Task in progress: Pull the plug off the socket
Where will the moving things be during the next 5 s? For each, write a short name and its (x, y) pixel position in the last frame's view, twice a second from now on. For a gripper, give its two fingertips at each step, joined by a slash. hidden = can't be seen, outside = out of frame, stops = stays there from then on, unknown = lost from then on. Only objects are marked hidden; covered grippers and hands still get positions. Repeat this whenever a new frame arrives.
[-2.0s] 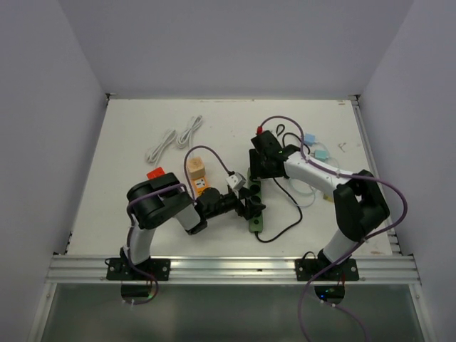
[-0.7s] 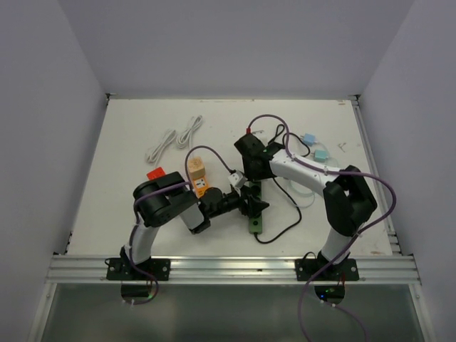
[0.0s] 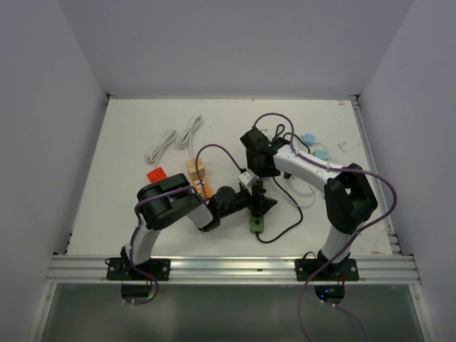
white plug adapter: hidden hidden hidden hidden hidden hidden hidden (260, 168) (265, 150) (259, 140) hidden
robot's left gripper: (265, 191)/(276, 201) (265, 191)/(276, 201) (266, 191)/(277, 201) (266, 191)/(276, 201) (265, 191)/(275, 201) (264, 189)/(273, 199) (262, 185)/(272, 195) (255, 184)/(267, 194) (246, 188)/(260, 199) (207, 152)/(229, 162) (193, 162)/(216, 170)
robot's right gripper: (256, 177)/(270, 175) (257, 176)/(271, 177) (256, 176)/(270, 176) (256, 176)/(271, 177) (253, 176)/(268, 175) (254, 175)/(268, 176) (252, 175)/(267, 173) (247, 174)/(262, 172) (265, 150)/(279, 152) (253, 136)/(266, 137) (250, 135)/(263, 135)

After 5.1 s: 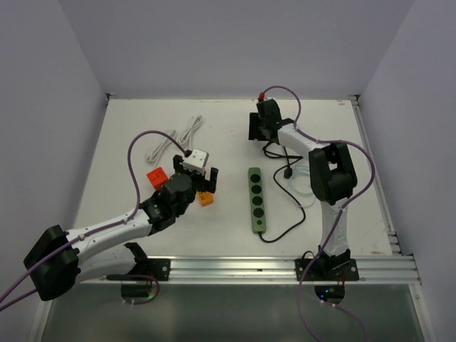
red cube adapter: (157, 177) (157, 177) (157, 177) hidden (157, 177) (157, 177) (158, 178) (166, 183) (194, 195) (200, 199) (202, 204)
purple power strip: hidden hidden (166, 196) (166, 196) (166, 196) (166, 196) (167, 196) (176, 199) (205, 214) (210, 217) (211, 219)
robot's left gripper: (193, 162)/(216, 170) (194, 162)/(218, 171) (197, 163)/(220, 172) (189, 143)/(214, 150) (146, 154)/(176, 155) (110, 163)/(140, 155) (111, 163)/(141, 155) (112, 163)/(142, 155) (152, 162)/(176, 162) (183, 185)/(193, 187) (191, 187)/(202, 193)
robot's right gripper: (251, 136)/(265, 136) (250, 138)/(264, 138) (246, 146)/(265, 145) (248, 139)/(269, 138) (208, 178)/(222, 170) (182, 200)/(192, 193) (162, 194)/(172, 188) (175, 194)/(181, 190) (205, 210)/(211, 205) (209, 213)/(214, 208) (211, 214)/(216, 209)

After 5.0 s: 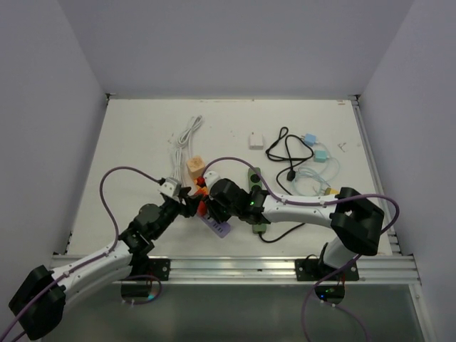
teal plug adapter: hidden hidden (214, 209) (217, 207) hidden hidden hidden hidden hidden (237, 206) hidden
red cube adapter: (202, 204) (203, 204) (204, 203) (209, 199) (214, 197) (217, 196) (218, 195) (219, 195) (220, 195) (227, 196) (230, 195)
purple power strip: (211, 219) (212, 219) (213, 219) (218, 216) (224, 215) (227, 215) (228, 215) (229, 215) (229, 215) (237, 214) (239, 213)
orange power strip: (203, 185) (204, 185) (204, 184) (206, 182) (210, 180) (212, 179) (212, 179) (213, 178) (213, 178) (217, 177) (218, 176)
beige cube adapter: (196, 167) (196, 167) (196, 167) (197, 166) (199, 165) (200, 164) (200, 164) (201, 164) (201, 164) (205, 163) (206, 162)
robot's left gripper: (191, 187)/(202, 193) (195, 189)/(206, 194) (200, 193)/(207, 195) (211, 194)/(217, 195) (219, 194)/(223, 194) (221, 196)/(225, 196) (222, 196)/(225, 196) (222, 196)/(226, 196) (223, 196)/(226, 196) (227, 198)/(230, 198) (231, 196)/(233, 195)
robot's right gripper: (211, 214)/(216, 209) (211, 213)/(216, 208) (213, 212)/(218, 208) (218, 210)/(223, 206) (225, 211)/(230, 206) (227, 209)/(233, 206) (228, 210)/(234, 206) (230, 209)/(235, 206) (229, 210)/(235, 207) (238, 210)/(243, 207) (236, 209)/(242, 205)

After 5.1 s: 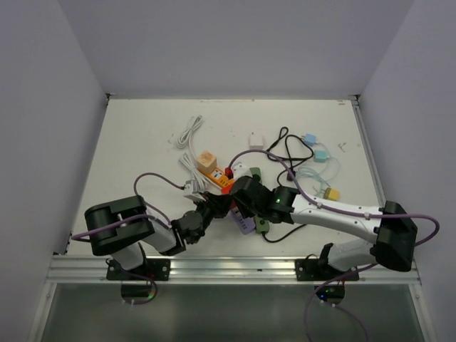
robot's left gripper: (230, 196)/(233, 196) (222, 192)/(237, 194) (199, 191)/(218, 195) (190, 195)/(208, 200) (192, 200)/(208, 207) (196, 200)/(211, 208) (192, 197)/(208, 204) (207, 195)/(220, 203) (217, 208)/(229, 219) (221, 209)/(234, 220) (221, 211)/(234, 220)
robot's right gripper: (241, 205)/(247, 201) (238, 161)/(244, 159) (228, 150)/(234, 149) (231, 145)/(243, 147) (238, 147)/(257, 145) (218, 182)/(238, 170) (215, 198)/(234, 184) (218, 198)/(231, 189) stops

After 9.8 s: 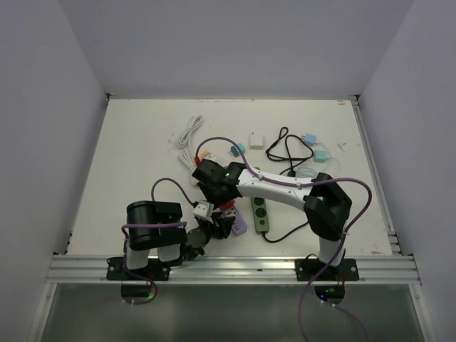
red cube adapter: (224, 197) (224, 197) (225, 195) (247, 169) (263, 169) (223, 173) (168, 172) hidden (152, 174) stops
robot's left gripper: (221, 213)/(233, 218) (222, 213)/(233, 218) (223, 213)/(234, 217) (221, 211)/(234, 217) (221, 182)/(239, 192) (169, 142)/(196, 147) (126, 152)/(157, 153) (133, 161)/(164, 164) (132, 163)/(163, 166) (134, 163)/(165, 167) (147, 164)/(176, 168)
robot's right gripper: (215, 205)/(229, 196) (217, 202)/(232, 195) (217, 202)/(232, 195) (242, 169)/(259, 166) (259, 169)/(275, 168) (218, 178)/(231, 173) (152, 177)/(165, 170) (148, 172)/(160, 164) (144, 178)/(161, 164) (144, 175)/(162, 160) (191, 128)/(208, 117)

